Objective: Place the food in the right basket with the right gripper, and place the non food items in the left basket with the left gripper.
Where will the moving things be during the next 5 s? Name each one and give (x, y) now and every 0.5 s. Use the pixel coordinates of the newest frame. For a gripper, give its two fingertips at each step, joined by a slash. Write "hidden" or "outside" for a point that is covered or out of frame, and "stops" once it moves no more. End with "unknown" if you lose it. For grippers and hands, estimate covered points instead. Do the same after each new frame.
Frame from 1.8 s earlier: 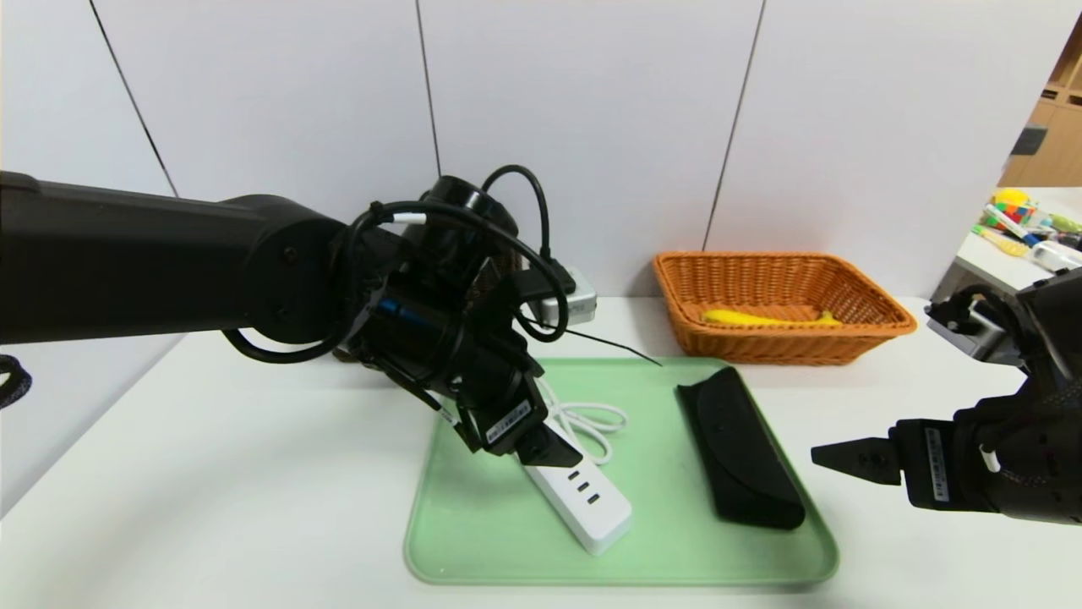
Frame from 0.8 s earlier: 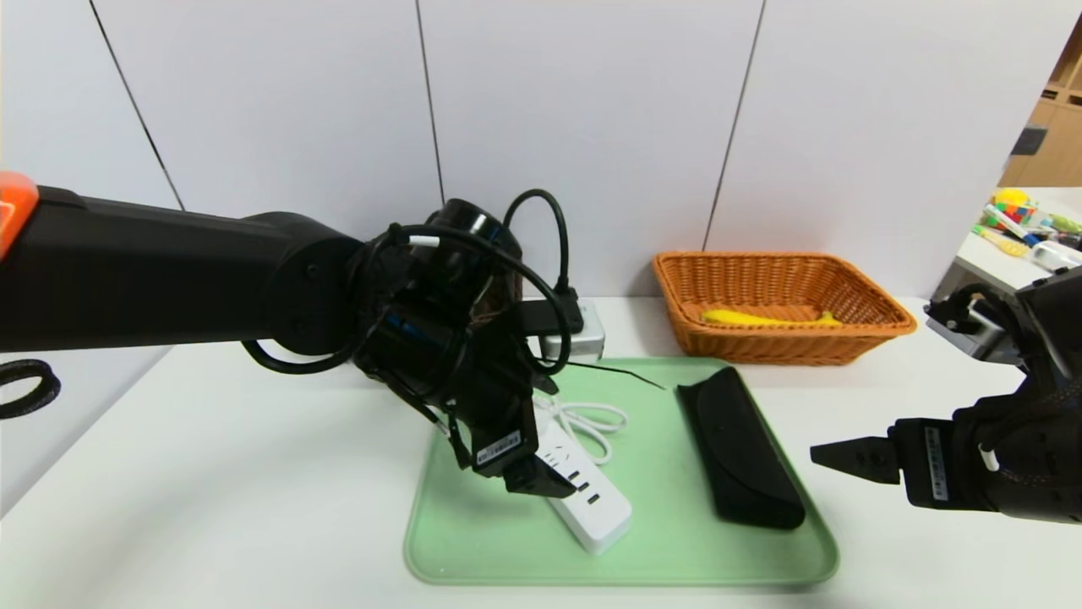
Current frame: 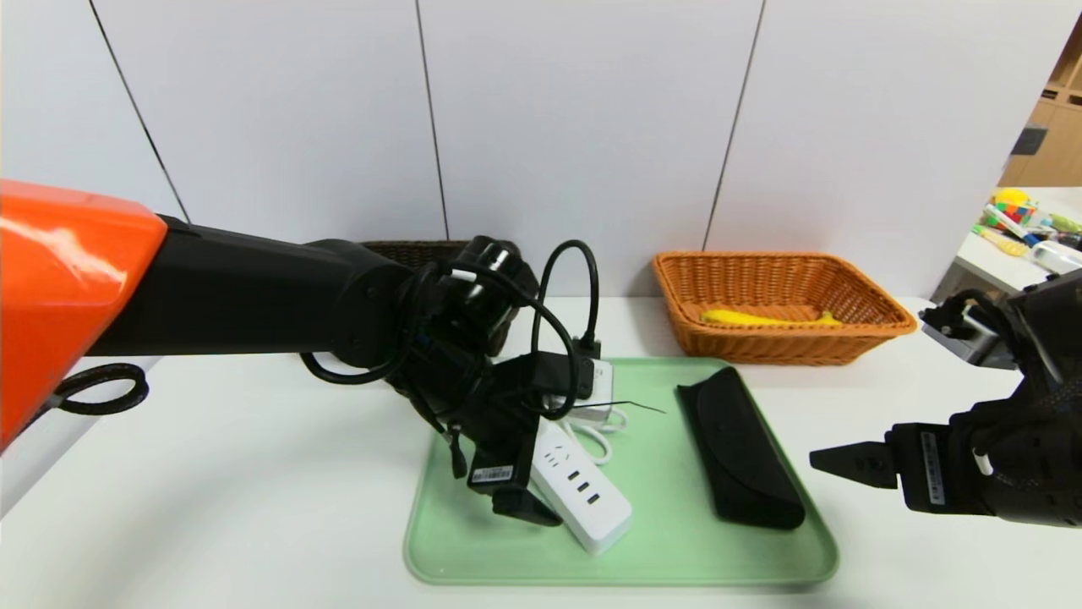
white power strip: (541, 460) (541, 460) (541, 460) (541, 460) (541, 460) (539, 460) (539, 456) (542, 455) (541, 444) (539, 427) (546, 397)
robot's left gripper: (569, 422)/(558, 520) (573, 414)/(563, 511) (589, 413)/(570, 510) (579, 423)/(550, 514) (578, 432)/(547, 518) (573, 431)/(544, 515) (571, 435)/(551, 495) (567, 445)/(552, 489) (563, 425)/(549, 469) (560, 407)/(547, 451) (562, 367)/(554, 412)

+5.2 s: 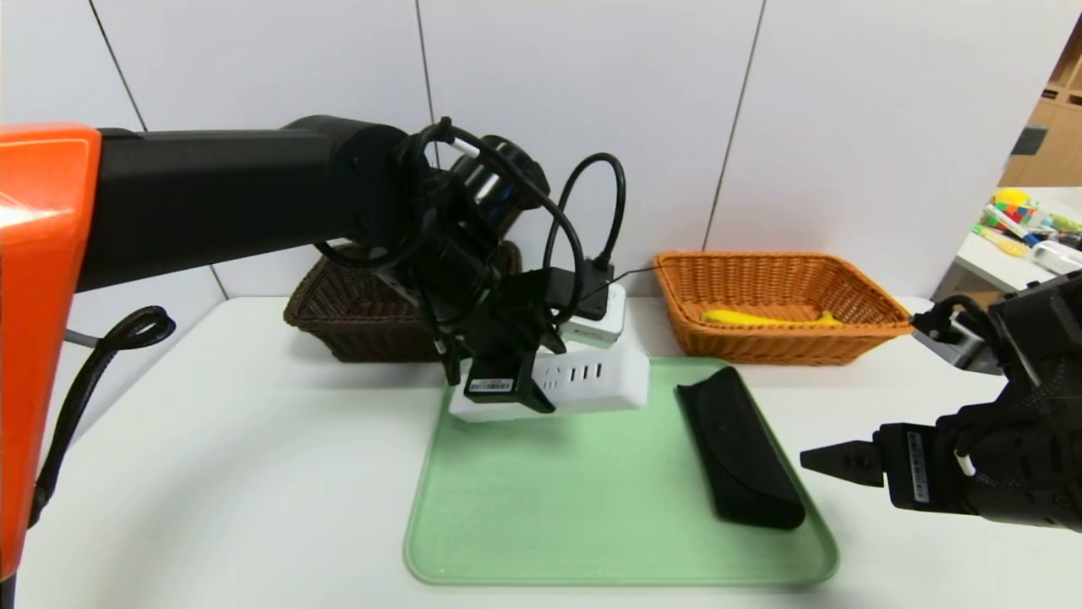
white power strip: (549, 382) (549, 346) (548, 309) (512, 235) (450, 190) (399, 199) (374, 228) (384, 250) (399, 259) (417, 283) (426, 298)
robot's left gripper: (560, 356)/(553, 402) (557, 327)/(552, 374) (544, 287)/(543, 336) (497, 207)/(506, 255) (431, 167)/(445, 209) (373, 179)/(389, 214) (360, 208)/(376, 240) (371, 225)/(387, 256) (380, 234)/(400, 272) (376, 227)/(402, 278) (366, 198)/(401, 256)

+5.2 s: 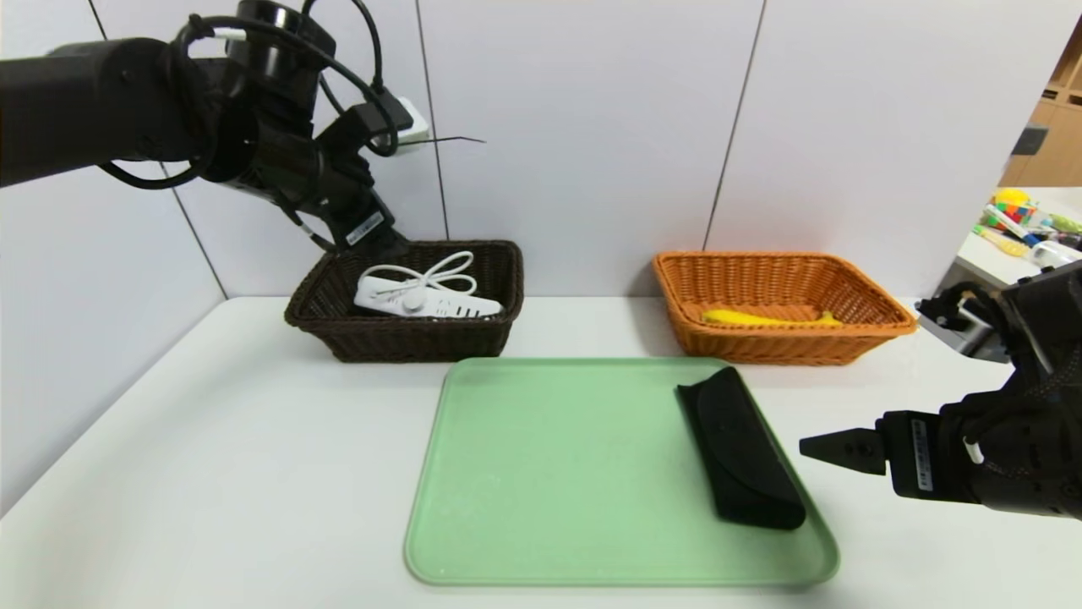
robot's left gripper: (365, 185)/(411, 242) (409, 217)/(477, 256) (509, 324)/(599, 355) (581, 403)/(680, 437) (619, 423)/(720, 454) (666, 423)/(770, 449) (702, 421)/(804, 452) (695, 424)/(789, 461) (687, 428)/(775, 467) (705, 436)/(751, 457) (702, 429)/(731, 442)
robot's right gripper: (809, 450)/(905, 457) (816, 434)/(914, 443) (820, 431)/(918, 443) (831, 427)/(930, 440) (866, 431)/(969, 451) (882, 451)/(987, 471) (885, 453)/(990, 473) (887, 455)/(992, 475) stops

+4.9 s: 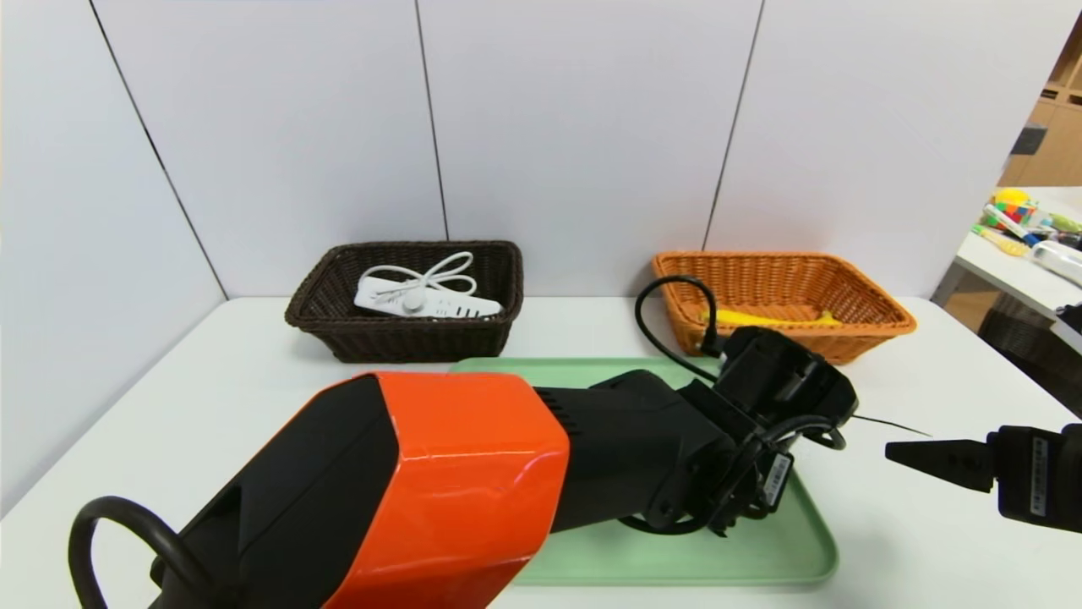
black glasses case: (737, 443) (673, 382) (609, 320) (534, 259) (418, 200) (383, 244) (401, 276) (406, 288) (411, 299) stops
robot's left gripper: (703, 431)/(734, 445) (675, 412)/(697, 421) (610, 355)/(630, 362) (498, 244)/(517, 251) (385, 198)/(401, 206) (366, 242)/(374, 252) (391, 267)/(397, 278) (388, 255)/(410, 288) (369, 219)/(401, 263) (333, 185)/(379, 230) (236, 235)/(313, 258)
robot's right gripper: (895, 455)/(1000, 475) (897, 454)/(1002, 474) (896, 453)/(1000, 473) (889, 458)/(991, 476) (884, 457)/(986, 475) (877, 457)/(979, 475) (874, 459)/(976, 476) (865, 461)/(966, 477) (863, 461)/(964, 477) (865, 453)/(966, 469) (890, 417)/(990, 428)

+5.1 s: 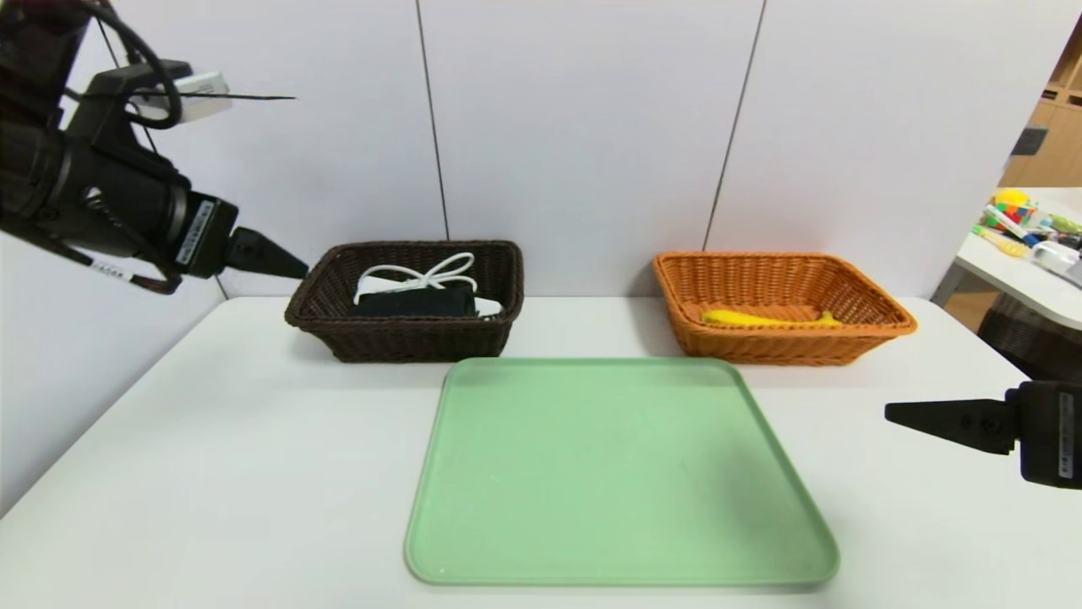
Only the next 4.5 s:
robot's left gripper: (215, 250)/(295, 274) (33, 401)/(145, 431) outside/(37, 586) outside outside outside outside outside outside outside
robot's right gripper: (895, 417)/(996, 427) (973, 451)/(1071, 443) outside outside outside outside outside outside outside outside

